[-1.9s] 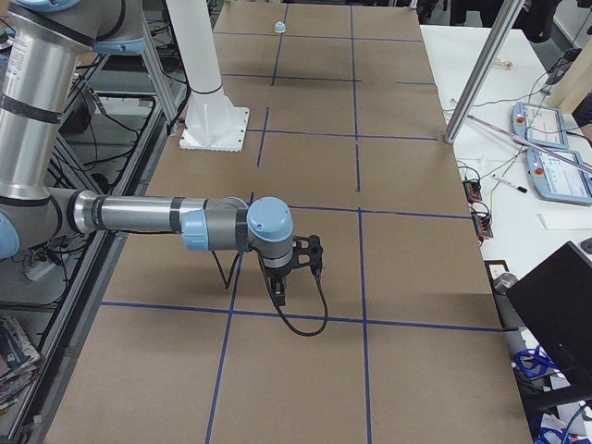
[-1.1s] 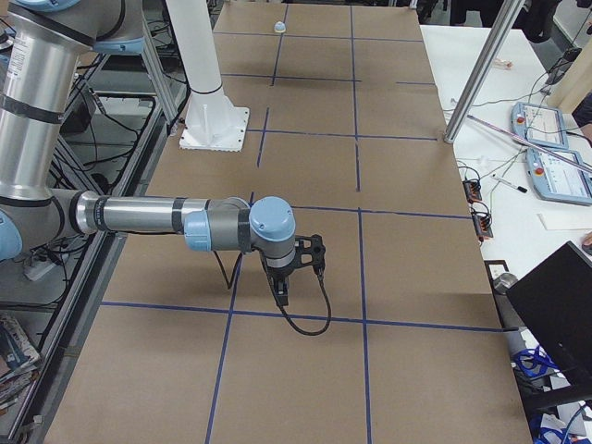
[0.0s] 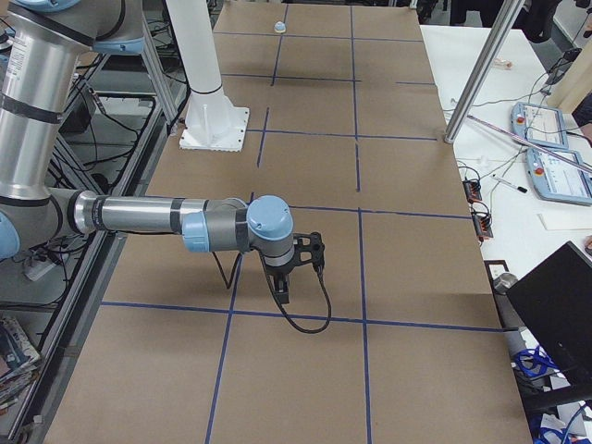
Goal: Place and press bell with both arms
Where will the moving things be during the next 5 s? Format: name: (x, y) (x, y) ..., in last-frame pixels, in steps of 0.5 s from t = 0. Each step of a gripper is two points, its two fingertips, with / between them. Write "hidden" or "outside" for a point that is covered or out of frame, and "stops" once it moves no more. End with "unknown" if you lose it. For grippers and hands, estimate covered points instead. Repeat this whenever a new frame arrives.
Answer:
small blue and white bell: (279, 27) (279, 27) (279, 27) (279, 27) (279, 27) (279, 27) (279, 27) (282, 29) (286, 31) (305, 45) (315, 73)
robot's left gripper: outside/(311, 2) (306, 3)/(303, 11) (301, 20)/(298, 28) (291, 26)/(286, 34) (286, 29)/(281, 36) (283, 29)/(278, 36) (283, 30)/(278, 37) (281, 32)/(277, 37) (287, 37)/(284, 41) (307, 52)/(304, 54) (317, 84)/(317, 88)

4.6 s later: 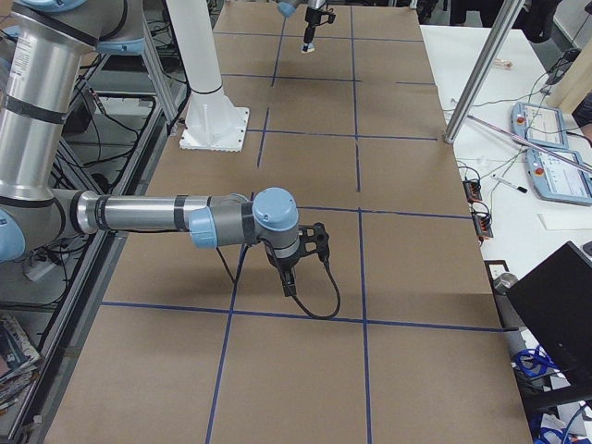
small blue and white bell: (308, 47) (316, 77) (323, 107) (330, 130) (334, 132) (335, 133) hidden hidden hidden hidden (335, 133)
robot's left gripper: (308, 56)/(306, 58) (319, 89)/(319, 93) (330, 124)/(332, 132) (327, 132)/(330, 140) (332, 130)/(335, 140) (336, 124)/(340, 136) (333, 99)/(337, 108) (328, 70)/(331, 77) (323, 53)/(324, 61) (320, 49)/(321, 58) (319, 48)/(320, 57)
robot's right gripper: (285, 259)/(290, 290) (287, 259)/(292, 290) (287, 257)/(293, 288) (288, 256)/(294, 287) (288, 256)/(294, 287) (293, 252)/(298, 282) (325, 211)/(328, 238) (340, 151)/(340, 174) (325, 117)/(324, 134) (333, 118)/(333, 118) (337, 124)/(337, 124)

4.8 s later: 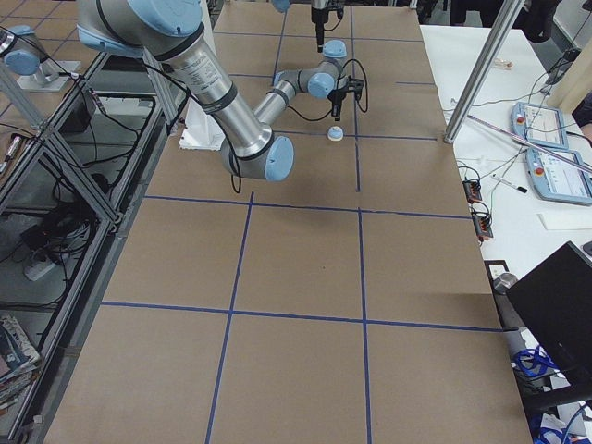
robot's left gripper: (320, 49)/(321, 57) (319, 47)/(319, 56) (318, 46)/(319, 55) (317, 45)/(318, 53) (317, 44)/(317, 53) (318, 37)/(317, 46) (321, 19)/(318, 28) outside/(315, 6) outside/(307, 5) stops
robot's right gripper: (337, 122)/(337, 122) (337, 128)/(337, 128) (334, 131)/(334, 131) (335, 129)/(335, 129) (342, 122)/(342, 122) (339, 146)/(339, 150) (330, 190)/(330, 213) (310, 241)/(311, 271) (293, 269)/(296, 302) (278, 278)/(279, 313) (276, 278)/(278, 312)

